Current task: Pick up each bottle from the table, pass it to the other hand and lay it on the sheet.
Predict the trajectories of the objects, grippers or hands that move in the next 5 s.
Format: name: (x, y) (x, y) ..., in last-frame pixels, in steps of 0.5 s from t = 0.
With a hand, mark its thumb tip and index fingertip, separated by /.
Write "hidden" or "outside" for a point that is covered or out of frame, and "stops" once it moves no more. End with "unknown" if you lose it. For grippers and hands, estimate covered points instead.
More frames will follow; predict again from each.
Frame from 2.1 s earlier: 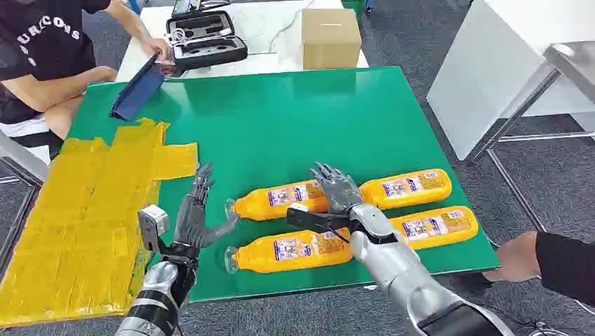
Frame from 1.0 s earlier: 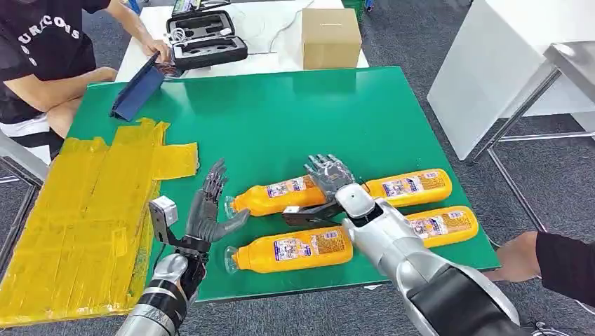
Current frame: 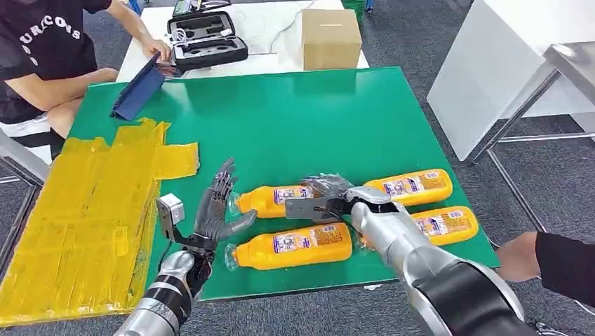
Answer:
orange detergent bottle: (289, 200) (300, 184) (306, 159) (310, 124) (290, 127) (275, 137) (260, 151) (231, 169) (215, 175) (193, 164) (169, 149)
orange detergent bottle: (400, 190) (409, 192) stops
left robot hand: (256, 213)/(232, 159) (256, 213)/(233, 161) (255, 211)/(231, 159) (252, 205)/(226, 154) (247, 184)/(226, 130) (249, 175)/(230, 113) (249, 177)/(227, 112) (244, 181)/(227, 116) (237, 186)/(228, 127) (220, 174)/(206, 125) (199, 158)/(177, 119)
right robot hand: (307, 210)/(303, 181) (315, 198)/(315, 167) (316, 184)/(324, 149) (315, 168)/(336, 125) (292, 174)/(318, 132) (282, 183)/(306, 141) (272, 191)/(291, 148) (249, 205)/(260, 160) (241, 209)/(245, 163) (249, 208)/(259, 155) (260, 207)/(281, 145)
human hand on the right: (157, 57)/(169, 55) (156, 57)/(169, 55) (156, 57)/(168, 55) (156, 57)/(168, 55) (156, 56)/(168, 54) (156, 55)/(169, 52) (156, 55)/(169, 52) (153, 57)/(169, 54) (145, 60)/(168, 59) (147, 60)/(169, 59) (152, 59)/(169, 59)

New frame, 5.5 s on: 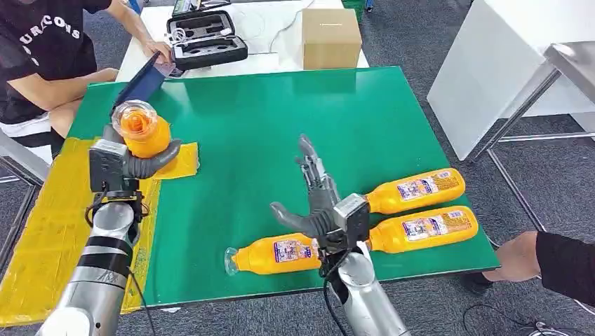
orange detergent bottle: (145, 134) (140, 158) (135, 183) (129, 202) (127, 197) (130, 187) (130, 187) (125, 201) (127, 202) (129, 202) (141, 123)
left robot hand: (178, 142)/(149, 113) (168, 165)/(148, 136) (157, 188)/(147, 158) (147, 206)/(146, 176) (146, 201)/(144, 171) (152, 192)/(146, 164) (152, 192)/(146, 164) (176, 189)/(156, 139) (173, 188)/(150, 132) (171, 187)/(143, 125) (180, 177)/(155, 117)
right robot hand: (272, 205)/(303, 136) (284, 199)/(315, 132) (296, 193)/(328, 129) (304, 188)/(337, 126) (303, 187)/(337, 125) (304, 186)/(337, 123) (304, 186)/(337, 124) (306, 190)/(345, 129) (335, 188)/(362, 132) (364, 186)/(378, 136) (396, 182)/(401, 131)
human hand on the left: (113, 70)/(117, 76) (113, 71)/(117, 77) (113, 72)/(118, 77) (113, 73)/(118, 78) (113, 73)/(118, 79) (113, 72)/(118, 78) (113, 73)/(118, 79) (108, 79)/(113, 82) (103, 109)/(105, 119) (98, 139)/(96, 157) (130, 107)/(143, 121)

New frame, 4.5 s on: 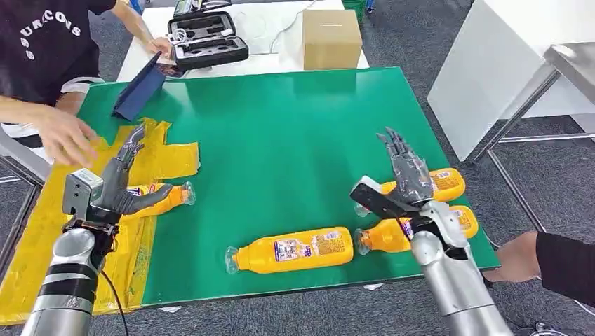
orange detergent bottle: (129, 202) (141, 123) (159, 71) (177, 62) stops
orange detergent bottle: (413, 192) (413, 192) (413, 192) (413, 192) (413, 192) (413, 193) (413, 194) (409, 193) (404, 193) (396, 190) (380, 174)
left robot hand: (171, 187)/(143, 125) (180, 177)/(155, 117) (187, 171)/(163, 111) (190, 170)/(166, 111) (194, 169)/(170, 110) (195, 167)/(170, 109) (195, 166)/(170, 108) (196, 170)/(173, 112) (198, 175)/(177, 117) (200, 178)/(181, 120) (204, 180)/(185, 120)
right robot hand: (364, 186)/(378, 136) (396, 182)/(401, 131) (421, 184)/(419, 133) (430, 192)/(426, 143) (421, 194)/(418, 152) (415, 194)/(412, 160) (424, 199)/(425, 167) (420, 201)/(420, 170) (413, 202)/(411, 171) (406, 202)/(402, 171) (390, 191)/(391, 157)
human hand on the left: (98, 139)/(96, 157) (130, 107)/(143, 121) (161, 81)/(180, 92) (149, 54)/(160, 62) (105, 46)/(111, 52) (107, 77)/(114, 80) stops

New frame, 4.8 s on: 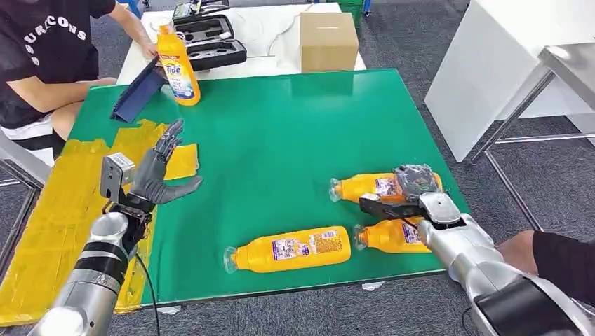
orange detergent bottle: (389, 187) (367, 155) (355, 134) (330, 123) (293, 132) (269, 143) (249, 153) (246, 151) (221, 144) (170, 156) (140, 168)
left robot hand: (202, 178)/(182, 120) (208, 182)/(189, 121) (227, 177)/(213, 113) (246, 172)/(237, 107) (258, 173)/(253, 105) (260, 179)/(260, 107) (261, 184)/(263, 112) (258, 179)/(251, 124) (240, 159)/(224, 121) (184, 166)/(180, 132) (153, 176)/(156, 148)
right robot hand: (401, 200)/(397, 169) (374, 177)/(381, 138) (345, 159)/(373, 130) (312, 152)/(350, 126) (280, 164)/(314, 133) (258, 180)/(290, 144) (241, 192)/(272, 153) (240, 193)/(270, 151) (244, 194)/(264, 135) (252, 189)/(277, 127) (255, 188)/(281, 122)

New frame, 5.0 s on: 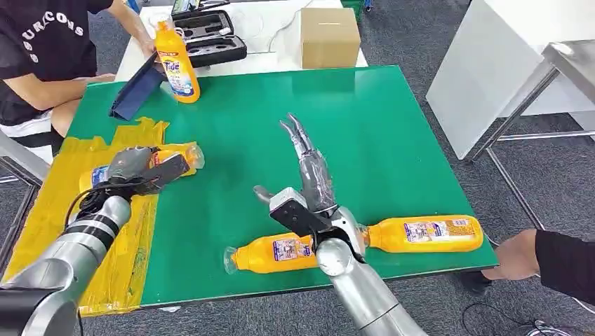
orange detergent bottle: (140, 168) (147, 179) (152, 187) (156, 191) (160, 171) (163, 133) (165, 96) (166, 81) stops
left robot hand: (153, 176)/(156, 148) (164, 184)/(162, 155) (177, 193)/(172, 159) (194, 206)/(190, 157) (196, 208)/(187, 150) (187, 202)/(169, 141) (178, 197)/(152, 132) (174, 194)/(145, 128) (174, 193)/(144, 127) (174, 196)/(143, 131) (174, 199)/(143, 135)
right robot hand: (255, 188)/(281, 122) (250, 190)/(274, 123) (246, 198)/(264, 130) (243, 217)/(252, 147) (246, 230)/(247, 163) (252, 239)/(248, 180) (259, 249)/(250, 197) (269, 259)/(254, 215) (282, 270)/(259, 232) (291, 266)/(272, 226) (294, 260)/(281, 217)
human hand on the left: (108, 76)/(114, 80) (108, 76)/(115, 80) (110, 87)/(115, 93) (112, 116)/(113, 127) (125, 123)/(128, 135) (145, 115)/(153, 126) (165, 108)/(179, 116) (149, 93)/(161, 99) (110, 72)/(115, 77) (107, 76)/(113, 80) (108, 77)/(114, 81)

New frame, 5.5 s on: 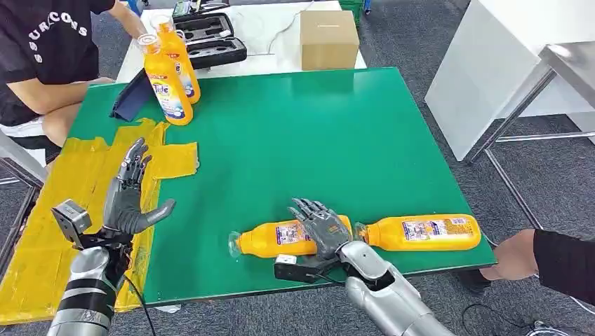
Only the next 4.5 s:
orange detergent bottle: (293, 237) (297, 222) (307, 206) (308, 176) (310, 147) (298, 147) (268, 152) (233, 160) (230, 164) (232, 173)
left robot hand: (174, 201)/(143, 138) (178, 198)/(149, 136) (186, 190)/(159, 129) (205, 189)/(185, 131) (223, 187)/(211, 133) (236, 181)/(227, 124) (246, 176)/(239, 115) (248, 174)/(242, 110) (247, 176)/(241, 117) (248, 182)/(243, 144)
right robot hand: (296, 254)/(290, 208) (304, 239)/(294, 204) (314, 221)/(306, 190) (312, 200)/(318, 165) (310, 179)/(330, 139) (298, 180)/(319, 140) (274, 185)/(291, 143) (241, 197)/(255, 153) (239, 200)/(252, 156) (242, 213)/(254, 165)

